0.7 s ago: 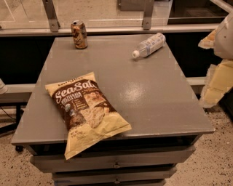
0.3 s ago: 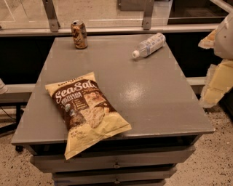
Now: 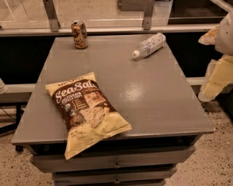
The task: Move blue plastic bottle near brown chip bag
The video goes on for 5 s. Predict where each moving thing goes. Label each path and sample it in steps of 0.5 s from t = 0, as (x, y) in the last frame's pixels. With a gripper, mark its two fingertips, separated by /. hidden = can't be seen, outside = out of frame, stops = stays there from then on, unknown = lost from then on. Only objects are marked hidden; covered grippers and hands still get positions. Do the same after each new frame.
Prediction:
robot gripper: (199, 41)/(202, 99) (192, 28)/(195, 83) (188, 16)/(190, 69) (185, 8)/(186, 59) (182, 6)/(182, 57) (167, 11)/(169, 56) (155, 16)/(158, 58) (146, 21)/(151, 59) (141, 23)/(149, 61) (141, 27)/(149, 60) (141, 37)/(146, 56)

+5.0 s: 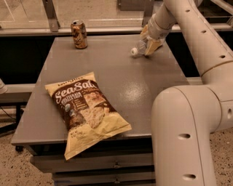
clear plastic bottle with blue label: (149, 44) (150, 43) (151, 42) (147, 44) (137, 51) (127, 62) (116, 73) (120, 72) (122, 71) (122, 70) (114, 73)
robot gripper: (141, 37)/(146, 56) (141, 35)/(147, 54) (142, 34)/(148, 52) (136, 35)/(144, 55) (127, 41)/(137, 64) (117, 52)/(125, 76) (106, 64)/(114, 88) (109, 65)/(119, 88) (111, 65)/(123, 87) (112, 65)/(124, 86) (109, 58)/(127, 89)

